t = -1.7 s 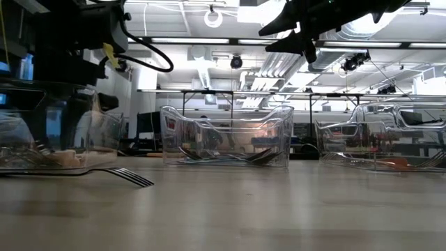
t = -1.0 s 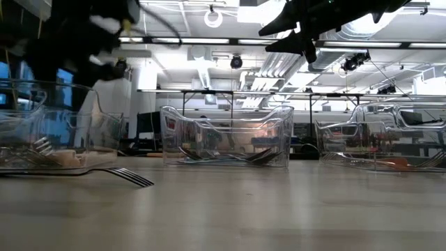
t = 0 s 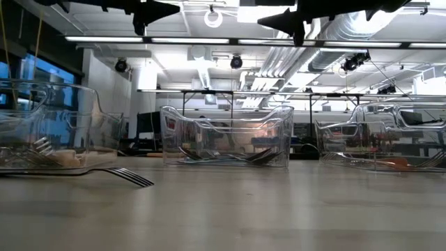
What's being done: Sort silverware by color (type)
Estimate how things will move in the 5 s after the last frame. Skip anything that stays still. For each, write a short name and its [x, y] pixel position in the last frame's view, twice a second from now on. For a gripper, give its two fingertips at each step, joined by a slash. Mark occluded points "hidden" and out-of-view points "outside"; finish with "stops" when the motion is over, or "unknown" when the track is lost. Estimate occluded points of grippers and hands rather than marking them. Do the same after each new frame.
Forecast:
robot's left gripper: [180, 9]/outside [179, 16]/[181, 4] [176, 77]/[181, 76] [178, 137]/[178, 137] [171, 143]/[171, 143] [164, 150]/[164, 150] [166, 151]/[166, 151] [169, 153]/[169, 153] [173, 155]/[173, 155] [170, 140]/[170, 140] [165, 94]/[166, 94]
robot's right gripper: [256, 5]/[257, 21] [256, 5]/[257, 21] [256, 8]/[258, 24] [256, 10]/[258, 26] [256, 16]/[260, 30] [256, 17]/[260, 31] [257, 19]/[261, 33] [257, 22]/[261, 36] [257, 24]/[262, 38] stops

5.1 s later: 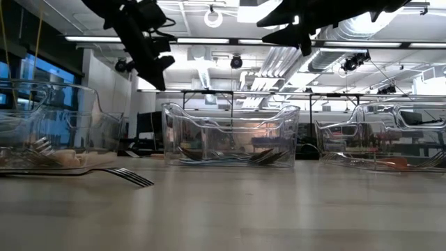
fork with light wooden handle: [150, 155] [150, 155] [150, 155] [150, 155] [149, 156] [144, 156] [162, 119] [181, 60] [183, 33] [179, 26] [174, 19]
robot's left gripper: [163, 90]/[164, 90] [167, 88]/[173, 87] [173, 114]/[177, 112] [170, 148]/[166, 147] [169, 159]/[164, 160] [165, 160]/[165, 160] [166, 133]/[166, 133] [189, 42]/[190, 41] [190, 17]/[190, 14] outside outside
robot's right gripper: [258, 27]/[262, 40] [258, 28]/[263, 41] [261, 35]/[268, 46] [261, 36]/[268, 47] [262, 38]/[269, 48] [262, 38]/[269, 48] [262, 38]/[269, 48] [260, 35]/[266, 46] [257, 18]/[259, 33] [256, 9]/[257, 24] [257, 13]/[258, 28]

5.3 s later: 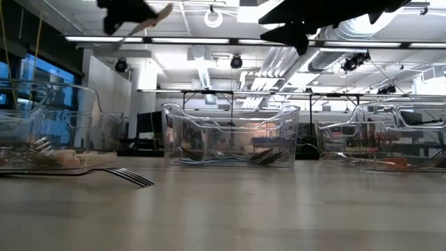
fork with light wooden handle: [134, 31] [83, 71] [57, 111] [48, 139] [50, 147] [50, 148] [49, 148] [45, 148] stops
robot's left gripper: [158, 21]/[159, 19] [108, 66]/[110, 65] [67, 115]/[71, 115] [58, 123]/[67, 123] [54, 123]/[71, 123] [86, 74]/[95, 66] outside outside [199, 10]/outside [199, 10]/outside [201, 4]/outside
robot's right gripper: [259, 23]/[260, 37] [260, 26]/[261, 40] [260, 27]/[261, 40] [259, 30]/[262, 43] [259, 30]/[262, 43] [259, 30]/[262, 43] [258, 23]/[260, 37] outside/[256, 14] stops

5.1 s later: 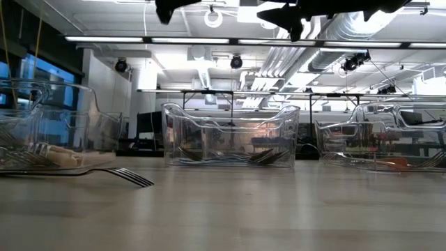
dark metal fork: [74, 174] [74, 174] [74, 174] [74, 174] [74, 174] [74, 174] [75, 174] [78, 174] [80, 173] [125, 93] [174, 33]
robot's left gripper: outside outside [143, 78]/[124, 70] [136, 149]/[117, 148] [139, 154]/[119, 153] [143, 158]/[114, 157] [143, 165]/[112, 166] [137, 186]/[110, 191] [135, 186]/[125, 188] [174, 105]/[169, 100] outside
robot's right gripper: outside/[256, 15] [260, 26]/[260, 38] [261, 30]/[262, 43] stops

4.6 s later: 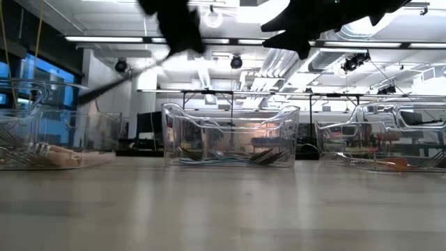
dark metal fork: [137, 73] [183, 23] [217, 16] [207, 29] [205, 31] [210, 33] [212, 34] [213, 33] [253, 38] [282, 47] [280, 48]
robot's left gripper: [197, 63]/[194, 55] outside outside [206, 4]/outside [204, 3]/outside [214, 3]/outside [213, 7]/outside [213, 14]/[213, 5] [189, 23]/[189, 10] [168, 12]/[167, 9] [169, 12]/[169, 12]
robot's right gripper: [262, 31]/[263, 45] [261, 30]/[262, 43] [262, 32]/[262, 44] [242, 26]/[245, 39] [213, 21]/[217, 35] [205, 26]/[209, 40] [207, 29]/[208, 35] [210, 35]/[210, 36] [246, 41]/[246, 41] [277, 44]/[277, 45] [280, 41]/[280, 41]

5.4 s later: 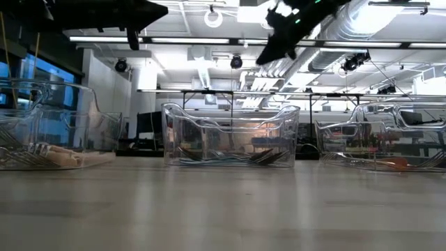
dark metal fork: [259, 63] [249, 122] [250, 145] [247, 152] [245, 157] stops
robot's left gripper: [169, 11]/[169, 11] [169, 12]/[169, 12] [169, 11]/[169, 11] [169, 11]/[169, 11] [169, 11]/[169, 11] [169, 12]/[169, 12] [169, 12]/[169, 12] [169, 11]/[169, 11] outside outside outside
robot's right gripper: [260, 61]/[260, 61] [250, 118]/[250, 118] [251, 144]/[251, 144] [250, 145]/[250, 145] [252, 140]/[253, 140] [273, 116]/[273, 121] [284, 60]/[285, 70] [289, 16]/[287, 30] [288, 21]/[288, 22] [289, 18]/[289, 18] [289, 18]/[289, 18]

